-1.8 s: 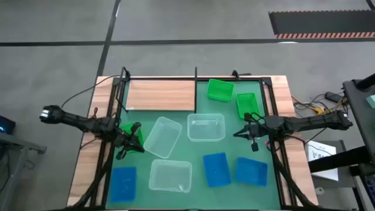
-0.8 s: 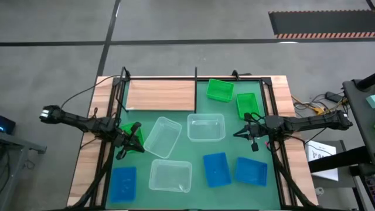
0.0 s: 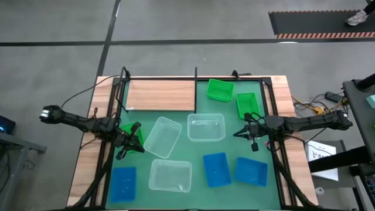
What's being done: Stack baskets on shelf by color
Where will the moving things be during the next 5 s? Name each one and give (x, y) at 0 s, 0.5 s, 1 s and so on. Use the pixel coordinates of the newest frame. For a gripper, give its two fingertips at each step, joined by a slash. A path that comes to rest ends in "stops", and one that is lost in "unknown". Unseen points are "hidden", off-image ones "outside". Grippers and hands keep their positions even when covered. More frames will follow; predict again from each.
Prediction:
robot's left gripper: (145, 152)/(145, 152) (145, 152)/(145, 152) (145, 152)/(145, 152) (145, 152)/(145, 152) (145, 152)/(145, 152) (145, 152)/(145, 152) (145, 152)/(145, 152) (145, 151)/(145, 151) (138, 147)/(138, 147) (133, 144)/(133, 144) (132, 140)/(132, 141)
robot's right gripper: (233, 137)/(233, 137) (233, 137)/(233, 137) (233, 137)/(233, 137) (233, 137)/(233, 137) (233, 137)/(233, 137) (233, 137)/(233, 137) (233, 137)/(233, 137) (232, 132)/(232, 132) (233, 128)/(233, 128) (234, 127)/(234, 127) (228, 120)/(228, 120)

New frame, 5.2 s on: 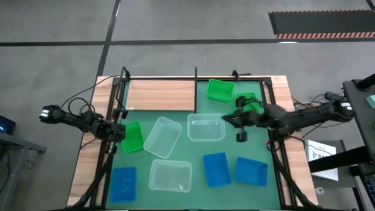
clear plastic basket: (206, 127) (206, 127) (206, 127) (206, 127) (207, 127) (207, 127) (206, 127) (206, 121) (208, 117) (208, 113) (195, 106)
robot's left gripper: (129, 139)/(129, 139) (120, 135)/(120, 135) stops
robot's right gripper: (219, 118)/(219, 118) (199, 121)/(199, 121) (196, 129)/(196, 129) (190, 136)/(194, 133) (183, 137)/(188, 133) (186, 134)/(190, 130) (186, 135)/(190, 132) (194, 136)/(194, 135) (201, 138)/(201, 138) (204, 135)/(204, 135) (198, 124)/(198, 124)

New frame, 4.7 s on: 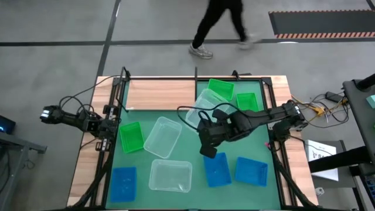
clear plastic basket: (207, 111) (187, 102) (166, 93) (159, 91) (161, 92) (163, 93) (163, 93) (157, 93) (151, 93) (146, 93) (146, 93)
robot's left gripper: (118, 134)/(118, 134) (118, 133)/(118, 134) (116, 132)/(116, 132) (115, 132)/(115, 132) (115, 132)/(115, 132) (115, 132)/(115, 132) (115, 132)/(115, 132) (115, 132)/(115, 132) (118, 128)/(118, 128) (148, 116)/(148, 117) (158, 103)/(158, 104)
robot's right gripper: (203, 134)/(204, 133) (188, 120)/(188, 120) (169, 113)/(169, 113) (165, 109)/(165, 109) (165, 108)/(165, 106) (168, 103)/(168, 98) (176, 99)/(176, 98) (171, 92)/(171, 92) (174, 97)/(174, 97) (190, 129)/(190, 129) (197, 136)/(197, 136)

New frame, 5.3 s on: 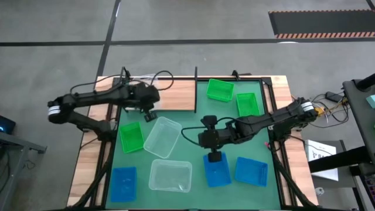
clear plastic basket: (146, 93) (146, 93) (144, 94) (142, 94) (140, 93) stops
robot's left gripper: (151, 102)/(152, 102) (138, 100)/(138, 101) (134, 101)/(134, 101) (134, 96)/(134, 96) (136, 94)/(136, 94) (129, 90)/(129, 90) (157, 93)/(157, 93) (150, 95)/(150, 95) (143, 99)/(143, 99) (139, 97)/(140, 97) (133, 94)/(134, 94)
robot's right gripper: (199, 141)/(199, 141) (201, 147)/(201, 147) (202, 147)/(202, 147) stops

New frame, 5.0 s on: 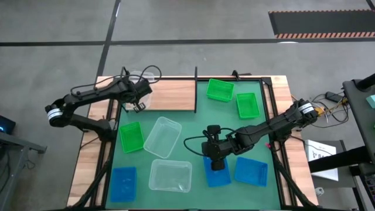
robot's left gripper: (133, 94)/(134, 94) (139, 102)/(139, 102) (140, 100)/(140, 101) (146, 109)/(146, 110) (147, 104)/(147, 104) (157, 110)/(157, 111) (159, 116)/(159, 116) (160, 117)/(160, 117) (157, 112)/(157, 113) (155, 109)/(155, 109) (154, 108)/(154, 109)
robot's right gripper: (204, 149)/(204, 149) (204, 149)/(204, 149) (204, 149)/(204, 149) (203, 149)/(203, 149) (203, 148)/(203, 148) (203, 149)/(203, 149) (204, 139)/(204, 138) (216, 109)/(217, 103) (213, 87)/(217, 84) (209, 86)/(213, 85) (206, 86)/(210, 85)

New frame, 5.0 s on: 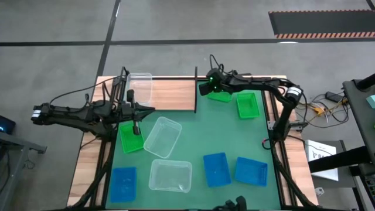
green plastic basket: (220, 90) (220, 88) (219, 87) (219, 85) (200, 87) (181, 89) (166, 90) (164, 92) stops
robot's left gripper: (154, 108)/(154, 109) (155, 109)/(155, 109) (156, 109)/(156, 110) (156, 109)/(156, 110) (156, 109)/(156, 110) (155, 113)/(155, 113) (153, 116)/(153, 116) (153, 116)/(153, 116) (153, 116)/(153, 116) (153, 116)/(153, 116) (157, 118)/(157, 118)
robot's right gripper: (206, 86)/(210, 85) (209, 89)/(213, 88) (209, 94)/(212, 93) (213, 90)/(213, 90) (207, 67)/(207, 67) (184, 81)/(184, 81) (170, 99)/(170, 99) (168, 99)/(168, 99) (168, 100)/(168, 99) (170, 102)/(170, 100) (178, 114)/(178, 112)

